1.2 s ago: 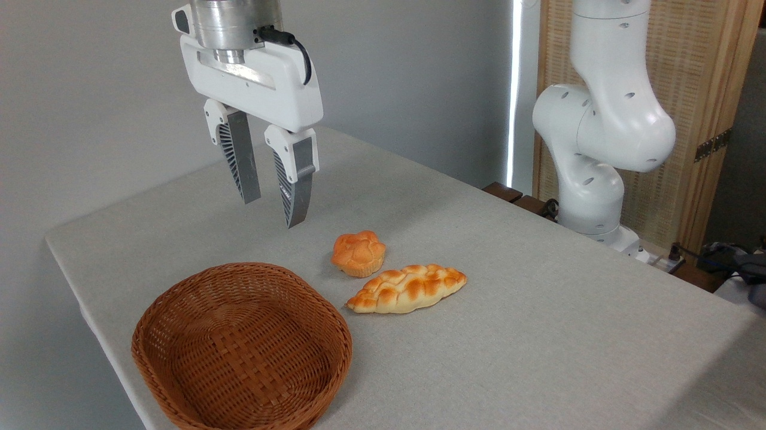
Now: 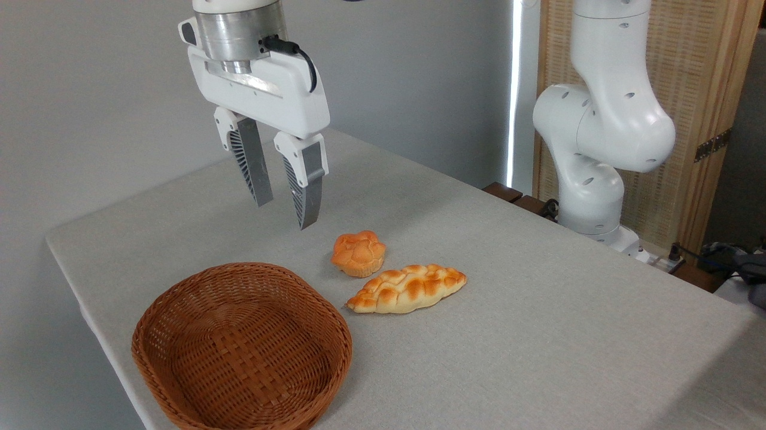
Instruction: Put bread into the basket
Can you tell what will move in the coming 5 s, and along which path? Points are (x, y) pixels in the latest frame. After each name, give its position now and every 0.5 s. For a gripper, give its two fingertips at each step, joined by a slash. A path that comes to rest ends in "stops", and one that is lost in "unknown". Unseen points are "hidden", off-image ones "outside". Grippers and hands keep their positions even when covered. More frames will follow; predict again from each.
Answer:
round orange bread bun: (358, 253) (358, 253) (358, 253) (358, 253) (358, 253) (358, 253) (358, 253) (356, 252) (313, 227) (270, 231) (245, 264)
white two-finger gripper: (309, 227)/(266, 203) (326, 234)/(296, 210) (343, 242)/(329, 218) (355, 251)/(351, 227) (359, 262)/(355, 237) (360, 264)/(356, 244) (360, 262)/(357, 247) (358, 259)/(354, 245) (316, 234)/(310, 220) (275, 238)/(265, 223) (252, 271)/(239, 253)

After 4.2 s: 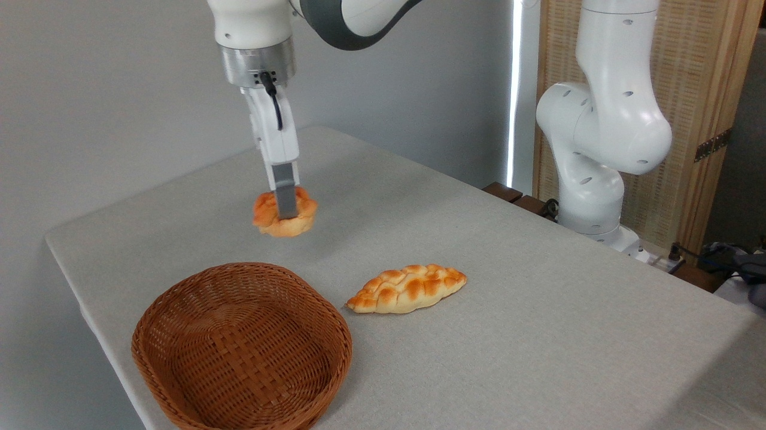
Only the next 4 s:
round orange bread bun: (285, 211) (260, 244) (235, 277) (217, 307) (223, 325) stops
white two-finger gripper: (288, 217)/(281, 204) (265, 251)/(255, 235) (242, 285)/(228, 266) (224, 312)/(206, 289) (227, 315)/(203, 281) (262, 256)/(230, 225) (290, 223)/(253, 196) (298, 226)/(259, 200) (301, 223)/(261, 198)

